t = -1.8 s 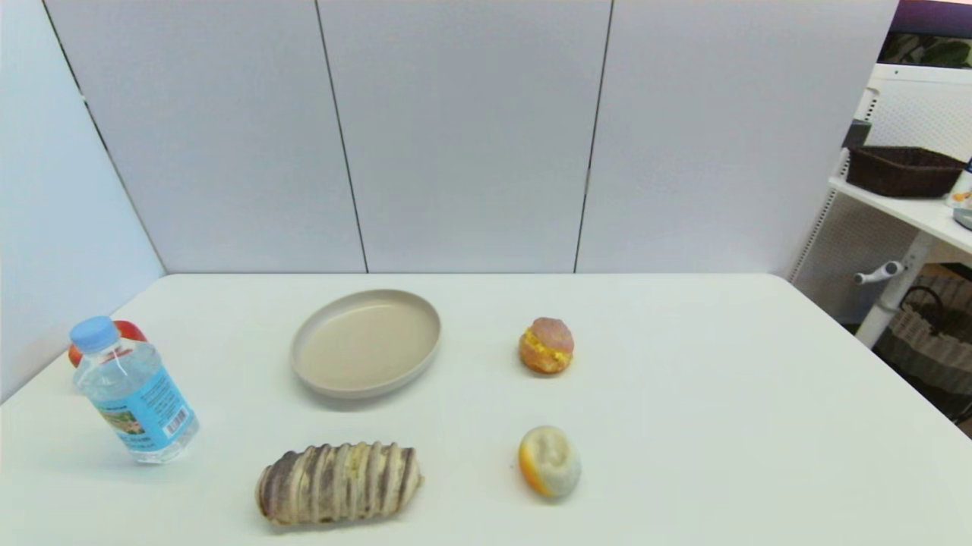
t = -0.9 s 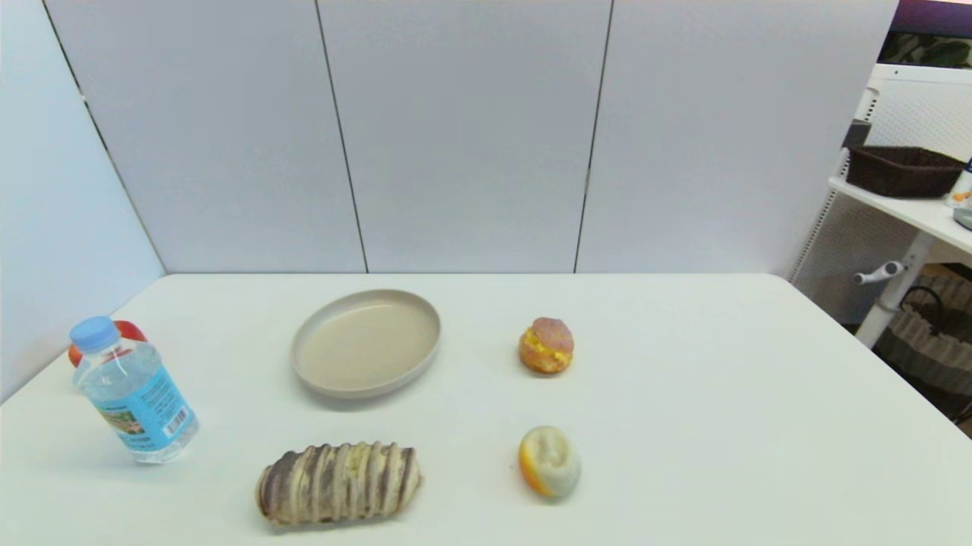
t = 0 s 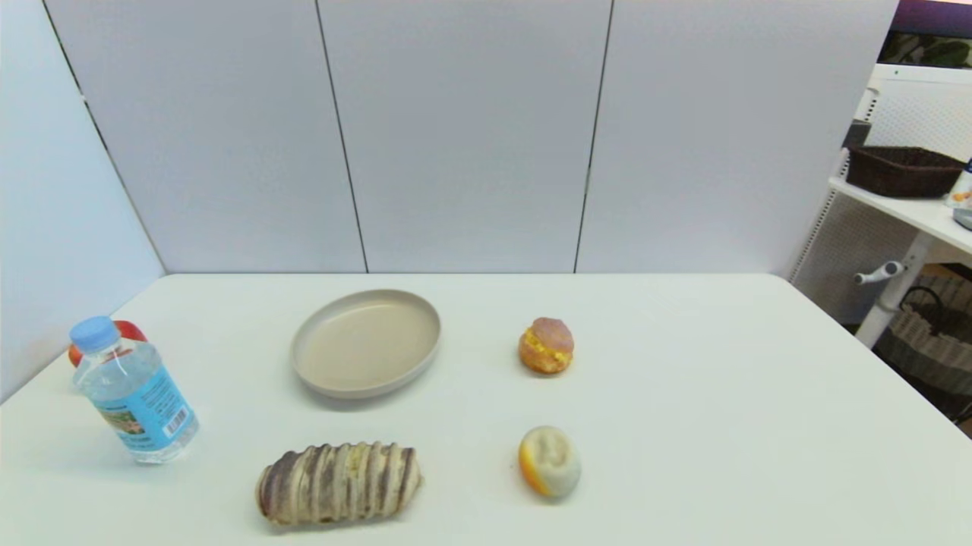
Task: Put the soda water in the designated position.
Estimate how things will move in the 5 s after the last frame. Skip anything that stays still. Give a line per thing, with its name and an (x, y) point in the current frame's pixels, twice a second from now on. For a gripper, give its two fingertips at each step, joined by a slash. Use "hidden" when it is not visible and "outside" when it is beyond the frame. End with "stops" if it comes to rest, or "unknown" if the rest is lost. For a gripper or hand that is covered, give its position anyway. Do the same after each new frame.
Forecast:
clear water bottle with blue cap and label: (137, 394) (137, 394) (137, 394) (137, 394) (136, 394) (135, 394) (133, 394) (131, 391) (131, 384) (145, 280) (253, 178)
black robot gripper: outside outside (47, 217)/(5, 204) (123, 319)/(30, 304) (160, 359)/(75, 347) (174, 357)/(92, 347) (181, 370)/(101, 360) (171, 369)/(107, 362) (166, 362)/(103, 359) (182, 267)/(119, 265) (287, 172)/(234, 168)

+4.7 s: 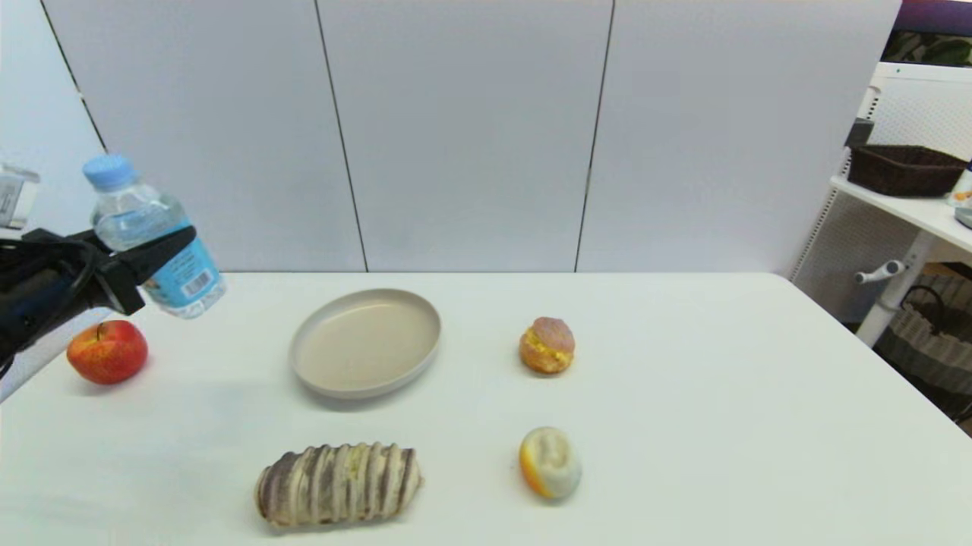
clear water bottle with blue cap and label: (156, 241) (302, 146) (430, 195) (478, 231) (496, 267) (502, 277) stops
black robot gripper: (194, 232)/(132, 229) (334, 142)/(285, 138) (456, 192)/(420, 184) (502, 227)/(470, 218) (521, 260)/(490, 251) (525, 272)/(495, 261) (525, 273)/(495, 262) (530, 274)/(491, 260) (531, 227)/(493, 207) (477, 122)/(421, 107) (263, 135)/(166, 118)

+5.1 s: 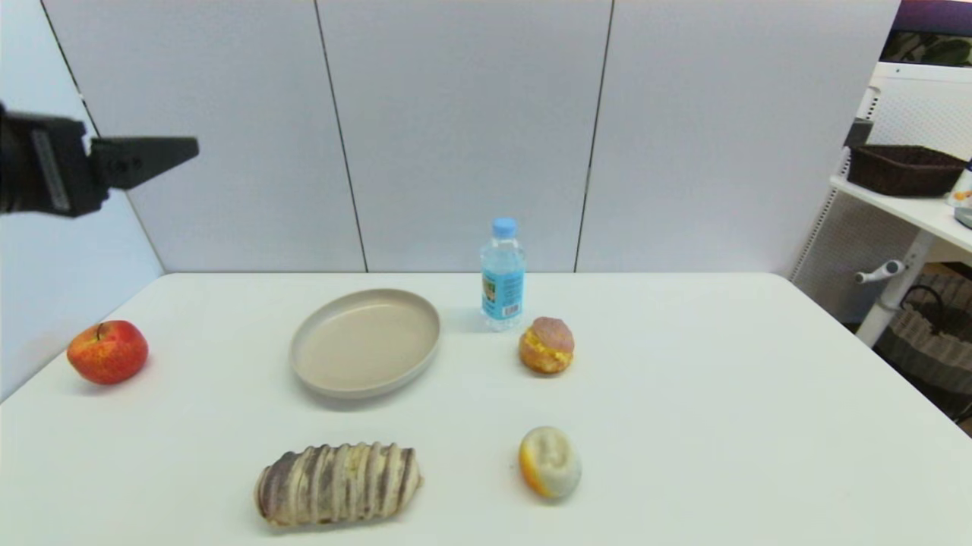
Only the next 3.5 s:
black robot gripper: (197, 147)/(88, 129) (89, 405)/(0, 421) (8, 525)/(0, 538) outside outside outside outside outside

